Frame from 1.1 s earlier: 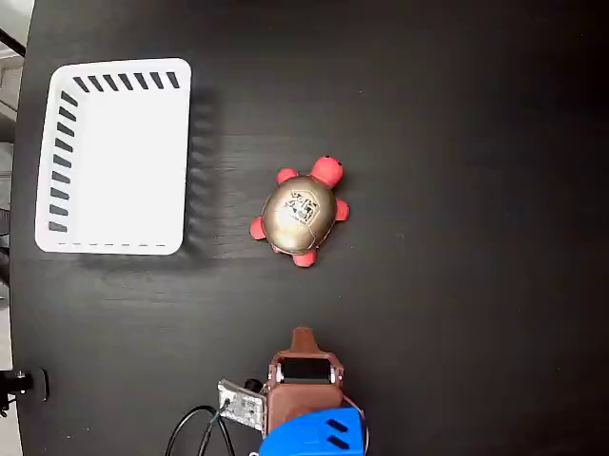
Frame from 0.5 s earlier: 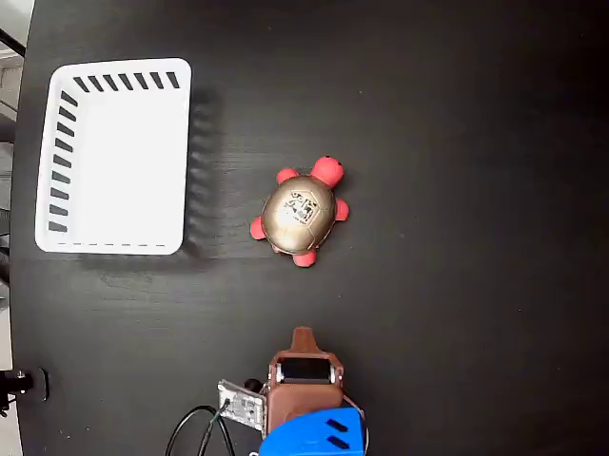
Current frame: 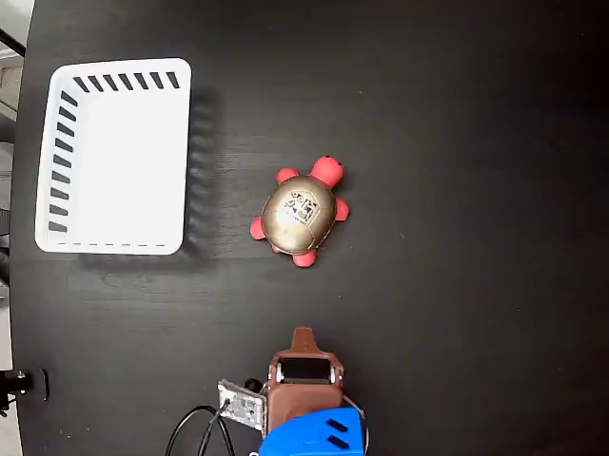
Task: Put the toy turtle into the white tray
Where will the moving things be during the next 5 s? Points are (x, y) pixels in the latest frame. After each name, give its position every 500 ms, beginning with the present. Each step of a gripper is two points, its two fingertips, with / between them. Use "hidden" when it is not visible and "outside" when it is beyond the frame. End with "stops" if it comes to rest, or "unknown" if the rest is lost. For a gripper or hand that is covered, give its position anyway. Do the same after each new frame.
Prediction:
red toy turtle with gold shell: (301, 212) (301, 212) (301, 212) (301, 212) (301, 212) (301, 212) (301, 212) (304, 211) (268, 196) (222, 178) (180, 167)
brown gripper on blue arm: (303, 329)/(303, 333) (304, 302)/(306, 309) (306, 276)/(308, 286) (283, 232)/(309, 256) (265, 191)/(316, 238) (270, 187)/(325, 238) (269, 187)/(323, 239) (281, 194)/(321, 238) (246, 182)/(285, 222) (199, 165)/(240, 203) (157, 154)/(199, 190)

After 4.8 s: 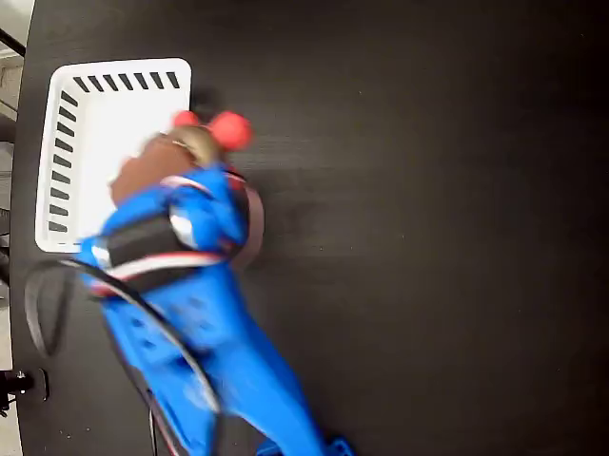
red toy turtle with gold shell: (194, 167) (158, 166) (122, 165) (117, 165) (130, 154) stops
brown gripper on blue arm: (171, 155)/(213, 191) (135, 153)/(177, 189) (98, 151)/(141, 187) (94, 152)/(135, 188) (85, 142)/(134, 188) (106, 162)/(135, 192) (208, 195)/(218, 210) (297, 237)/(298, 246) (296, 282)/(296, 289) (295, 314)/(295, 319) (296, 324)/(296, 329)

